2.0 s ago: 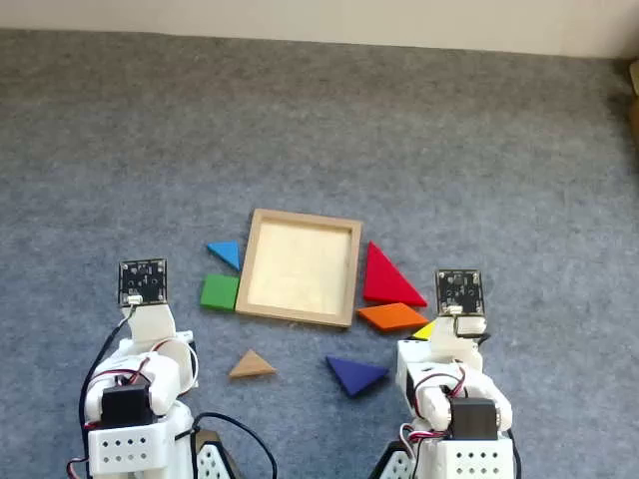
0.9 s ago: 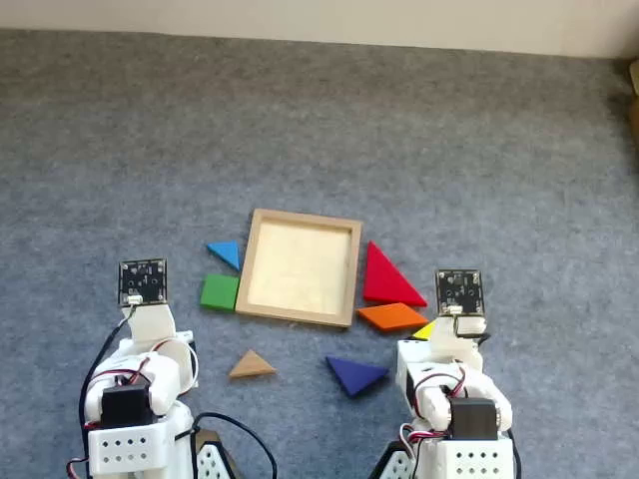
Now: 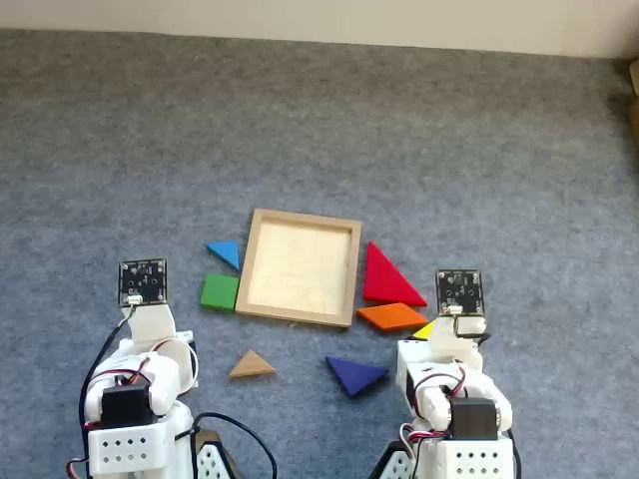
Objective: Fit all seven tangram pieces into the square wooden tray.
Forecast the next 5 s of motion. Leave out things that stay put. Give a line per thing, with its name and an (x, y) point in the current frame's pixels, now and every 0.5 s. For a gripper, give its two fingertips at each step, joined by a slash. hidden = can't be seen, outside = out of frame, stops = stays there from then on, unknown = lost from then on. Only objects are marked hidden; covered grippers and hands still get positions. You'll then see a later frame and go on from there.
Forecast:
right gripper: (435, 357)/(443, 357) (435, 357)/(443, 357) (433, 357)/(441, 357) (437, 354)/(445, 354) (457, 345)/(465, 345) (451, 337)/(459, 339) (418, 334)/(427, 336) (410, 336)/(423, 339) (410, 342)/(427, 345) (410, 344)/(430, 346) (412, 347)/(433, 348)

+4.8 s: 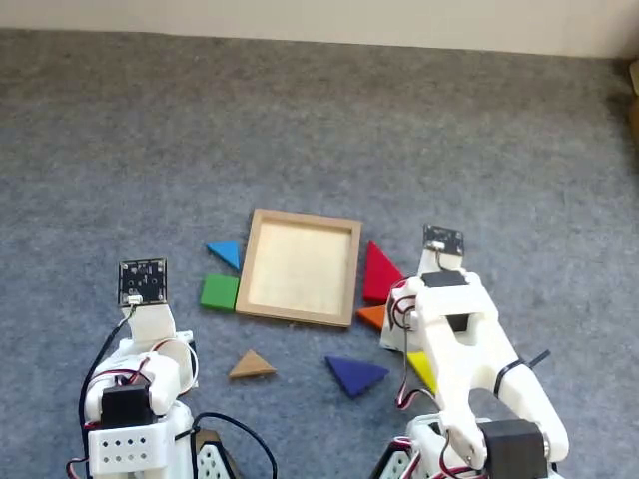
yellow large triangle: (435, 354) (427, 326) (439, 306) (456, 281) stops
red large triangle: (387, 280) (393, 249) stops
orange parallelogram: (392, 316) (383, 300) stops
right gripper: (410, 345)/(431, 347) (415, 349)/(436, 350) (452, 349)/(472, 348) (482, 321)/(502, 321) (462, 278)/(489, 275) (455, 277)/(487, 275) (448, 275)/(484, 275) (440, 273)/(481, 274) (433, 278)/(478, 281) (433, 278)/(478, 281) (439, 277)/(478, 281)

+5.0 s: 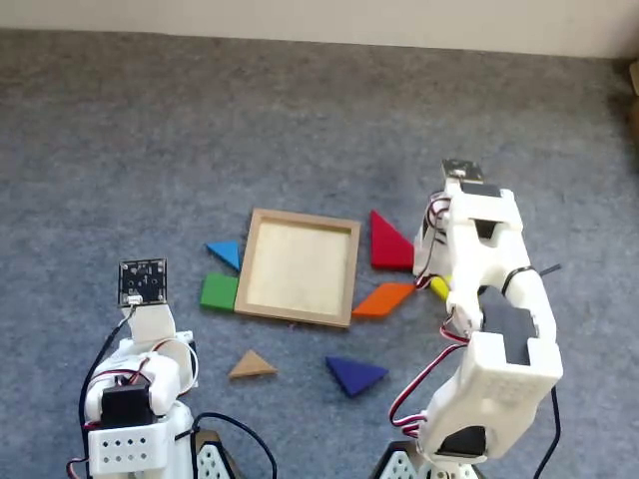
yellow large triangle: (459, 283) (456, 290) (459, 275) (404, 279) (357, 277) (339, 273) (335, 272) stops
right gripper: (439, 277)/(478, 281) (439, 283)/(474, 288) (441, 269)/(476, 271) (384, 275)/(419, 274) (337, 274)/(372, 272) (319, 270)/(354, 269) (316, 267)/(350, 268) (314, 264)/(348, 267) (315, 267)/(351, 270) (328, 264)/(371, 265) (354, 262)/(396, 252)

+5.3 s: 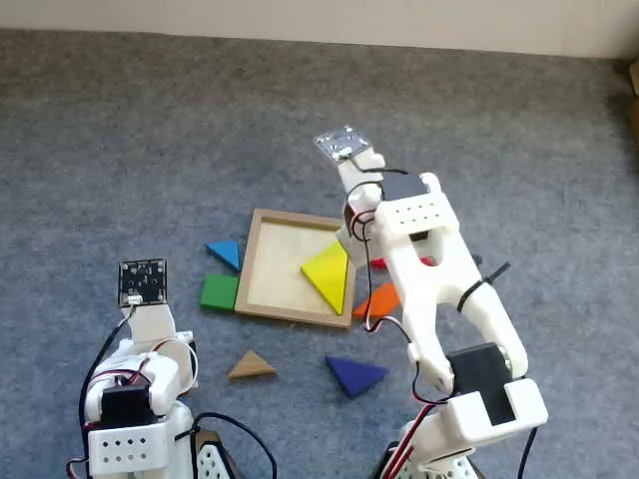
red large triangle: (392, 247) (392, 247) (392, 247) (392, 247) (398, 249) (405, 250) (407, 243) (400, 232) stops
right gripper: (371, 261)/(411, 243) (375, 272)/(416, 251) (377, 270)/(418, 249) (379, 270)/(417, 249) (383, 267)/(419, 248) (387, 263)/(423, 247) (387, 250)/(424, 240) (380, 234)/(419, 228) (377, 230)/(417, 226) (377, 232)/(417, 229) (378, 232)/(416, 231)

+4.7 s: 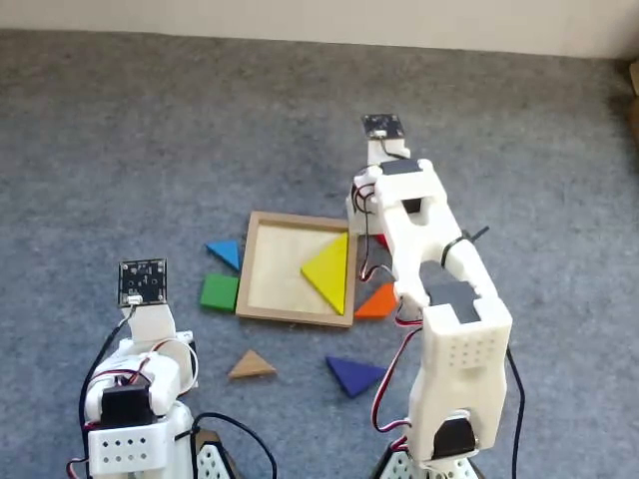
red large triangle: (397, 230) (398, 230) (398, 230) hidden hidden hidden hidden hidden hidden (299, 236) (299, 236)
right gripper: (377, 233)/(417, 231) (378, 232)/(415, 231) (379, 231)/(413, 232) (374, 231)/(407, 227) (369, 231)/(401, 222) (345, 241)/(372, 223) (303, 259)/(318, 233) (298, 266)/(303, 235) (295, 261)/(303, 225) (300, 252)/(319, 216) (299, 254)/(329, 225)

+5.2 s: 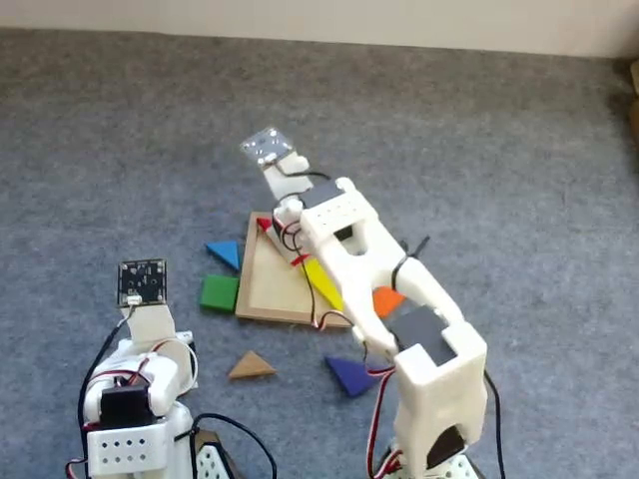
orange parallelogram: (384, 301) (384, 301) (384, 301) (384, 301) (384, 301) (384, 301) (386, 304) (375, 300) (357, 290) (337, 282) (318, 279)
right gripper: (297, 258)/(329, 233) (305, 266)/(334, 238) (344, 242)/(379, 223) (391, 227)/(431, 223) (395, 250)/(433, 259) (388, 274)/(424, 289) (377, 293)/(411, 307) (362, 293)/(391, 308) (347, 282)/(370, 299) (330, 272)/(348, 292) (310, 268)/(326, 289)

